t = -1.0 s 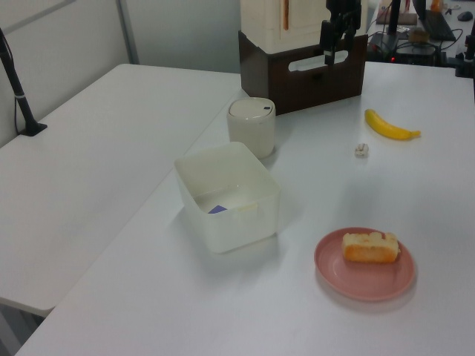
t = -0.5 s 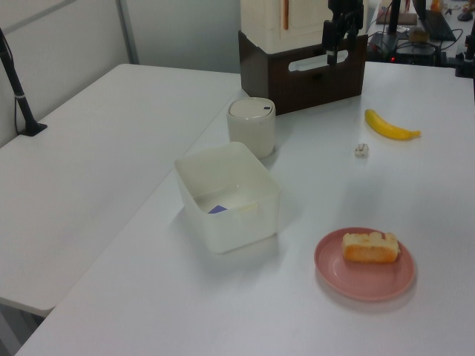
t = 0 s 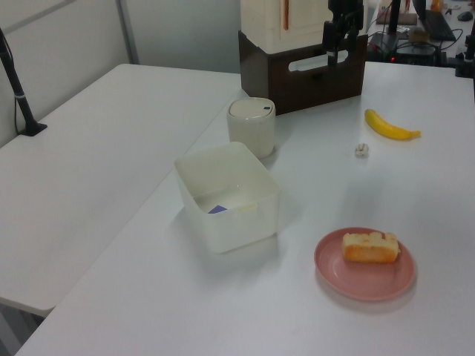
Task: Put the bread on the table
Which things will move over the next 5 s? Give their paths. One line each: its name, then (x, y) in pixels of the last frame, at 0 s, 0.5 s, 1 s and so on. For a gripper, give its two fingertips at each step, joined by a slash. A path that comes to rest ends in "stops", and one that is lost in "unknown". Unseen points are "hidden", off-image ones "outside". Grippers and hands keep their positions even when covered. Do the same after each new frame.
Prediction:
bread loaf: (370, 248) (370, 248) (370, 248) (370, 248) (370, 248) (370, 246) (365, 235) (361, 185) (364, 186) (370, 204) (369, 202)
pink plate: (364, 264) (364, 264) (364, 264) (364, 264) (364, 264) (364, 263) (363, 255) (363, 254) (363, 254) (363, 254) (364, 258)
gripper: (351, 52)/(334, 65) (358, 90)/(350, 112) (368, 134)/(374, 163) (372, 191)/(377, 224) (373, 219)/(378, 254) (365, 220)/(368, 252) (362, 230)/(363, 238) (356, 182)/(357, 185) (360, 179)/(360, 182) (367, 204)/(368, 207) (367, 203)/(367, 206)

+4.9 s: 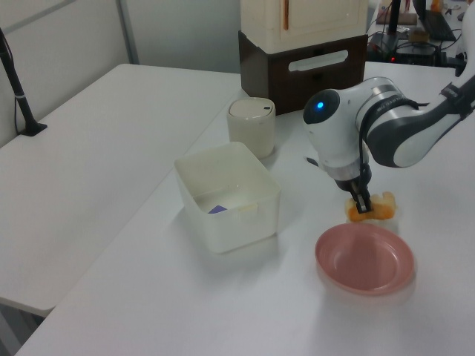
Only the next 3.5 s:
bread loaf: (370, 207) (361, 180) (347, 178) (342, 177) stops
gripper: (368, 206)/(368, 209) (361, 173)/(362, 178) (341, 122)/(338, 146) (357, 59)/(346, 79) (355, 48)/(337, 63) (350, 49)/(330, 63) (356, 52)/(338, 65) (356, 52)/(339, 65)

